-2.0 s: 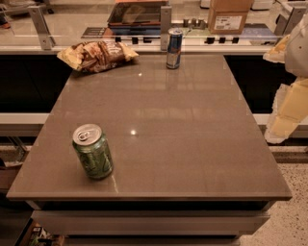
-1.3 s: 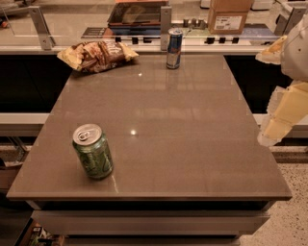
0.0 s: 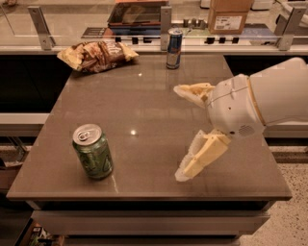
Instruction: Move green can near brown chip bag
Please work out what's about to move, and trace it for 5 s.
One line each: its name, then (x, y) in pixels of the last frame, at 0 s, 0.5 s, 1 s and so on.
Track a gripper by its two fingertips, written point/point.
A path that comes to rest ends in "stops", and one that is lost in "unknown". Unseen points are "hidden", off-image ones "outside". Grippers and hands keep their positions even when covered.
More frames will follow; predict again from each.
gripper: (175, 89)/(179, 178) (154, 92)/(161, 177) (142, 94)/(150, 175) (133, 96)/(141, 174) (127, 98)/(129, 176) (120, 101)/(118, 178) (114, 105)/(107, 180) (105, 109)/(97, 183) (97, 118)/(89, 173) (91, 126)/(83, 163) (90, 127)/(81, 163)

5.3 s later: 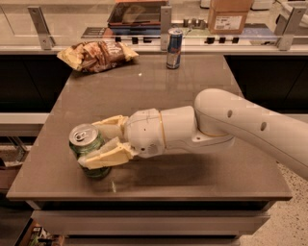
green can: (90, 151) (91, 141) (91, 132) (98, 108) (112, 79) (117, 60) (115, 52) (114, 50) (113, 49) stops
gripper: (89, 127)/(80, 162) (89, 119)/(80, 151) (90, 111)/(80, 140) (96, 87)/(86, 113) (109, 59)/(98, 81) (114, 41)/(104, 61) (113, 33)/(103, 53) (112, 32)/(101, 51) (111, 32)/(101, 49) (110, 32)/(101, 47) (109, 35)/(99, 49)

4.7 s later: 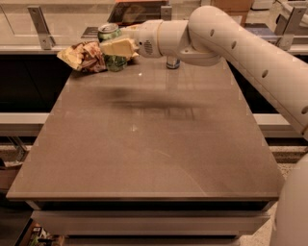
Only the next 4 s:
green can: (113, 48) (111, 50) (109, 53) (110, 57) (110, 60) (111, 62) stops
gripper: (110, 32)/(101, 47) (109, 36)/(99, 50) (107, 40)/(97, 54) (108, 44)/(98, 56) (108, 46)/(99, 58) (110, 48)/(100, 59) stops

